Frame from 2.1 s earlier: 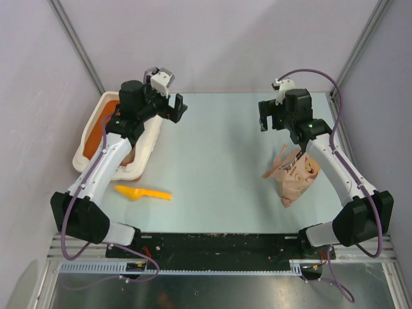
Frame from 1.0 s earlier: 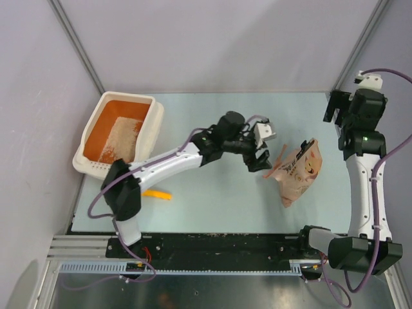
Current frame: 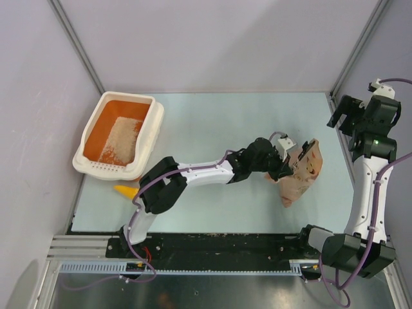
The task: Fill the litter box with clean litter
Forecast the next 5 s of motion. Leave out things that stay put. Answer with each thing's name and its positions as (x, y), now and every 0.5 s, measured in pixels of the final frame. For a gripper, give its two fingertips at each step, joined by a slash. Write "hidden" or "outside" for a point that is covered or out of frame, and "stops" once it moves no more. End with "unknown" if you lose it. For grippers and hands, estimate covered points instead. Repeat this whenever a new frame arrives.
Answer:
pink cat litter bag: (296, 173) (282, 168) (246, 164) (240, 162) (234, 163) (220, 165) (207, 167) stops
black bag clip: (306, 149) (285, 142) (253, 140) (248, 137) (239, 138) (219, 140) (207, 142) stops
robot's left gripper: (293, 173)/(293, 173) (268, 160)/(268, 160) (225, 151)/(225, 151) (230, 137)/(234, 147) (234, 149)/(234, 149) (206, 158)/(206, 158) (197, 156)/(198, 157) (162, 108)/(175, 118) (144, 112)/(157, 116) (148, 113)/(154, 115) (149, 114)/(153, 115)
robot's right gripper: (333, 117)/(358, 126) (317, 120)/(338, 125) (277, 129)/(296, 125) (268, 131)/(285, 125) (270, 131)/(288, 125) (266, 132)/(284, 125) (264, 133)/(281, 126) stops

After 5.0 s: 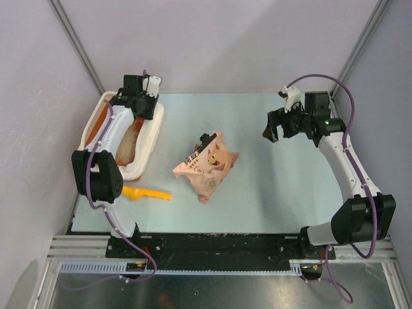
pink cat litter bag: (207, 167) (207, 167) (207, 167) (207, 167) (207, 167) (204, 167) (201, 167) (196, 166) stops
cream and orange litter box: (119, 136) (120, 136) (134, 132) (161, 121) (168, 119) stops
black bag clip: (206, 142) (206, 142) (206, 142) (206, 142) (206, 142) (204, 142) (201, 142) (197, 141) stops
robot's left gripper: (149, 114)/(153, 115) (147, 117)/(155, 120) (159, 119)/(160, 120) (187, 125)/(188, 127) (191, 118)/(198, 130) (196, 155)/(200, 164) (190, 158)/(190, 158) (183, 145)/(188, 154) (183, 155)/(183, 156) stops
robot's right gripper: (264, 134)/(281, 126) (264, 137)/(281, 129) (267, 138)/(284, 130) (268, 138)/(286, 130) (269, 140)/(287, 132) (251, 143)/(264, 130) (236, 132)/(247, 116) (217, 132)/(223, 115) (198, 144)/(196, 128) (197, 146)/(195, 135) (196, 147)/(194, 138)

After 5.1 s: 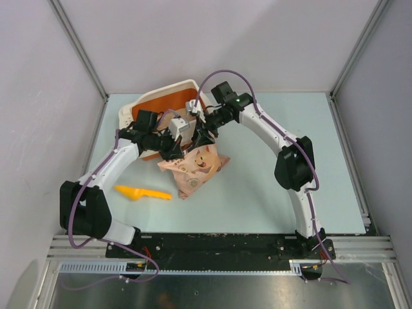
black bag clip: (195, 142) (196, 140) (197, 138) (235, 136) (265, 156) (270, 163) stops
robot's left gripper: (184, 156)/(184, 156) (183, 156)/(183, 156) (182, 150)/(184, 154) (183, 149)/(185, 152) (183, 146)/(186, 150) (187, 148)/(190, 152) (193, 152)/(193, 152) (195, 154)/(195, 154) (198, 161)/(198, 161) (197, 163)/(197, 163) (194, 164)/(194, 164)
robot's right gripper: (195, 147)/(193, 137) (194, 142)/(194, 140) (195, 135)/(195, 134) (236, 130)/(236, 129) (266, 157)/(266, 157) (270, 157)/(279, 163) (290, 146)/(303, 154) (290, 145)/(303, 152) (230, 139)/(238, 135) (205, 145)/(209, 142) (204, 151)/(206, 149)

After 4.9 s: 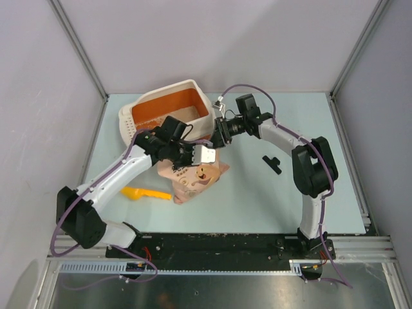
pink cat litter bag: (193, 173) (191, 172) (191, 171) (191, 172) (191, 172) (191, 172) (190, 171) (189, 165) stops
robot's left gripper: (195, 163)/(195, 163) (164, 142)/(171, 154) (147, 151)/(158, 152) (156, 167)/(162, 161) (162, 157)/(162, 157) (160, 154)/(160, 154) (159, 152)/(159, 152) (158, 118)/(168, 128) (163, 127)/(172, 139) (170, 141)/(170, 141) (168, 150)/(168, 150)
robot's right gripper: (204, 150)/(206, 148) (202, 146)/(202, 146) (202, 147)/(202, 147) (202, 147)/(202, 147) (200, 145)/(202, 140) (184, 143)/(183, 131) (178, 155)/(178, 154) (171, 135)/(171, 135) (171, 136)/(171, 136) (182, 131)/(182, 117) (206, 130)/(217, 120)

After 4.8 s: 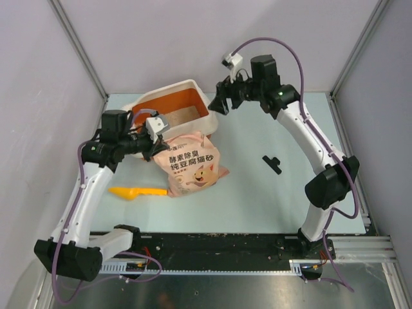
robot's left gripper: (169, 146)/(169, 146) (168, 152)/(168, 152) (168, 154)/(168, 154) (169, 154)/(169, 154) (171, 154)/(171, 154) stops
robot's right gripper: (208, 108)/(218, 97) (201, 149)/(213, 137) (198, 151)/(214, 138) (213, 146)/(229, 134) (201, 144)/(217, 132) (205, 151)/(222, 138) (225, 137)/(243, 124) (205, 144)/(222, 131) (202, 155)/(218, 142) (214, 143)/(230, 127) (208, 134)/(225, 117)

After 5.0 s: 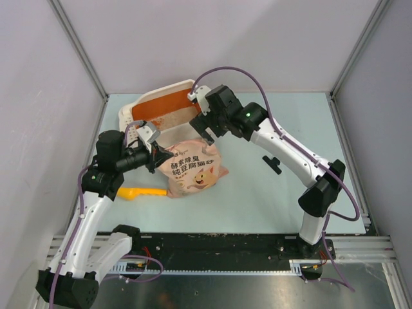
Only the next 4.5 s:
pink cat litter bag: (191, 167) (191, 168) (192, 170) (192, 169) (194, 168) (195, 164) (195, 156) (193, 162) (194, 159) (192, 154)
robot's left gripper: (173, 153)/(173, 153) (173, 153)/(173, 153) (173, 154)/(173, 154) (174, 154)/(174, 154) (177, 145)/(184, 156) (185, 146)/(185, 146) (182, 143)/(182, 143) (188, 152)/(188, 152) (186, 150)/(186, 150) (157, 147)/(171, 167)
robot's right gripper: (206, 136)/(223, 119) (203, 149)/(220, 135) (203, 159)/(218, 143) (221, 144)/(236, 127) (216, 152)/(224, 143) (217, 145)/(217, 145) (219, 132)/(221, 131) (207, 146)/(217, 138) (225, 135)/(237, 128) (209, 111)/(222, 102)

